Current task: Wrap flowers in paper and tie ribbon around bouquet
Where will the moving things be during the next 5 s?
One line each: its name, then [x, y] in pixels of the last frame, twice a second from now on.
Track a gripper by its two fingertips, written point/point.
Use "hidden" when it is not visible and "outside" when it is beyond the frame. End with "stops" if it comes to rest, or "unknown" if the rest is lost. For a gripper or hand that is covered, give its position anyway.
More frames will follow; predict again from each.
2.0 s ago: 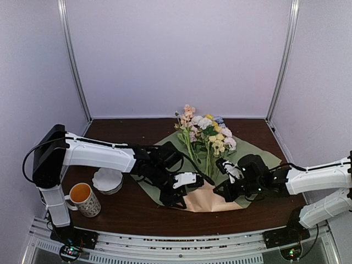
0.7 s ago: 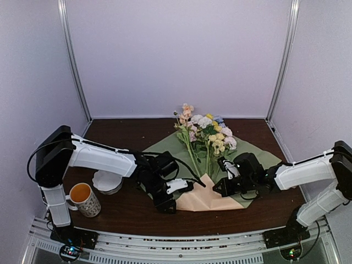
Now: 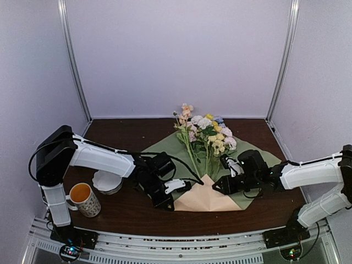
robot's left gripper: [173, 210]/[173, 210] [173, 210]/[173, 210] [173, 210]/[173, 210] [176, 207]/[178, 211] [183, 206]/[183, 206] stops
robot's right gripper: [213, 187]/[217, 186] [221, 198]/[228, 197] [225, 203]/[227, 203] [225, 197]/[225, 197] [226, 196]/[226, 196] [228, 179]/[232, 179] [223, 208]/[224, 208] [237, 203]/[237, 203] [192, 206]/[192, 206] [205, 212]/[205, 212] [226, 208]/[226, 208]

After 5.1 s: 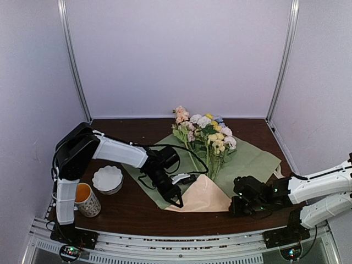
green and peach wrapping paper: [202, 169] [202, 169] [202, 169] [202, 169] [202, 169] [202, 169] [204, 169] [210, 168] [215, 167] [221, 168] [220, 169]
peach flower stem: [184, 133] [170, 140] [164, 144] [164, 144] [164, 144] [164, 144] [167, 142] [177, 135] [186, 130] [189, 131] [187, 133]
pink flower stem: [193, 142] [187, 143] [185, 144] [185, 144] [185, 144] [185, 144] [186, 143] [191, 140] [196, 138] stops
robot's left gripper: [181, 207]/[181, 207] [181, 207]/[181, 207] [181, 207]/[181, 207] [180, 204]/[183, 207] [141, 159]/[150, 160] [125, 161]/[138, 163] [138, 167]/[144, 168] [145, 158]/[145, 158] [175, 134]/[175, 134] [198, 137]/[198, 137] [202, 144]/[202, 144]
robot's right gripper: [230, 209]/[230, 209] [242, 207]/[243, 207] [197, 198]/[197, 198] [197, 205]/[197, 205] [197, 205]/[197, 205] [196, 205]/[197, 205] [196, 205]/[196, 205] [194, 205]/[194, 205] [193, 205]/[193, 205] [193, 206]/[193, 206] [197, 206]/[198, 206]

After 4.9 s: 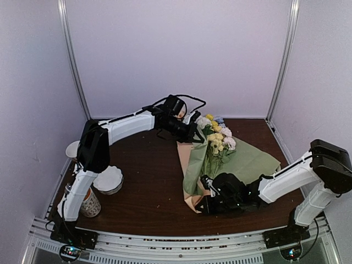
green and peach wrapping paper: [222, 169] [217, 169] [207, 169] [203, 169] [203, 169] [203, 169] [203, 169] [203, 169] [203, 169] [214, 166] [217, 164]
peach flower stem: [189, 131] [182, 136] [175, 140] [173, 141] [173, 141] [173, 141] [173, 141] [173, 141] [173, 141] [176, 140] [178, 140]
pink flower stem: [198, 139] [192, 141] stops
robot's left gripper: [203, 142]/[203, 142] [186, 146]/[186, 146] [136, 149]/[149, 151] [129, 168]/[144, 173] [161, 197]/[180, 198] [165, 214]/[184, 207] [169, 210]/[184, 201] [168, 207]/[174, 203] [170, 201]/[170, 201] [183, 190]/[183, 190] [193, 190]/[193, 190]
robot's right gripper: [196, 208]/[197, 208] [199, 200]/[200, 200] [196, 201]/[198, 201] [195, 202]/[196, 202] [197, 202]/[199, 202] [198, 203]/[199, 202] [198, 203]/[200, 203] [198, 204]/[200, 204] [197, 204]/[198, 203] [192, 203]/[193, 203] [196, 194]/[198, 195]

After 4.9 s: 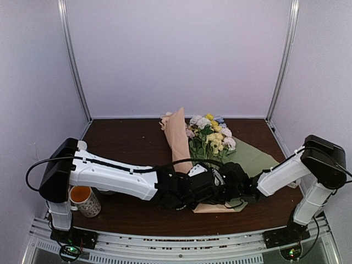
robot's left gripper: [192, 189]/[192, 189] [195, 197]/[195, 197] [198, 196]/[198, 196] [198, 198]/[198, 198] [200, 191]/[204, 198] [223, 193]/[227, 200] [215, 199]/[218, 205] [216, 200]/[219, 207] [220, 190]/[228, 207] [191, 180]/[205, 197] [198, 194]/[198, 194]
robot's right gripper: [196, 197]/[197, 197] [208, 173]/[211, 174] [198, 139]/[209, 141] [193, 159]/[198, 159] [199, 159]/[199, 159] [201, 158]/[201, 158] [201, 160]/[201, 160] [210, 161]/[210, 161] [213, 164]/[213, 164] stops

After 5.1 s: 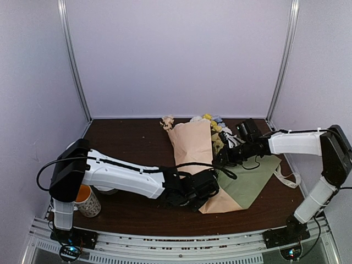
peach flower stem: [178, 141] [178, 141] [178, 141] [180, 140] [185, 136] [190, 134] [188, 135] [186, 136] stops
pink flower stem: [190, 142] hidden hidden hidden hidden [198, 139] [198, 140] stops
robot's left gripper: [198, 194]/[198, 194] [197, 193]/[197, 193] [196, 193]/[196, 193] [193, 194]/[193, 194] [204, 192]/[204, 192] [211, 202]/[211, 202] [214, 206]/[214, 206] stops
robot's right gripper: [213, 162]/[216, 163] [225, 197]/[226, 197] [230, 190]/[232, 189] [221, 210]/[222, 210] [215, 207]/[216, 207] [216, 204]/[217, 204] [230, 179]/[235, 182] [224, 176]/[232, 181] [220, 171]/[227, 177] [224, 172]/[234, 176] [222, 180]/[225, 181]

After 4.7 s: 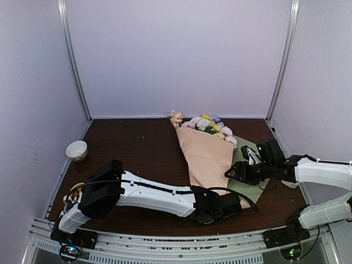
peach flower stem: [185, 137] [185, 138] [184, 139] [182, 140] [181, 141] [181, 141] [179, 141] [179, 141] [177, 141] [182, 139] [188, 135]
robot's left gripper: [212, 208]/[212, 208] [211, 203]/[213, 209] [212, 192]/[218, 208] [213, 197]/[218, 212] [213, 192]/[217, 203] [208, 199]/[210, 202] [208, 202]/[208, 202] [203, 202]/[203, 202] [199, 200]/[199, 200] [198, 202]/[198, 202] [206, 208]/[206, 208]
robot's right gripper: [225, 175]/[236, 179] [223, 178]/[223, 178] [222, 180]/[222, 180] [220, 176]/[220, 176] [219, 175]/[219, 175] [218, 173]/[219, 173] [223, 169]/[227, 170] [229, 203]/[231, 203] [211, 201]/[213, 201] [202, 205]/[203, 205] [202, 202]/[203, 203]

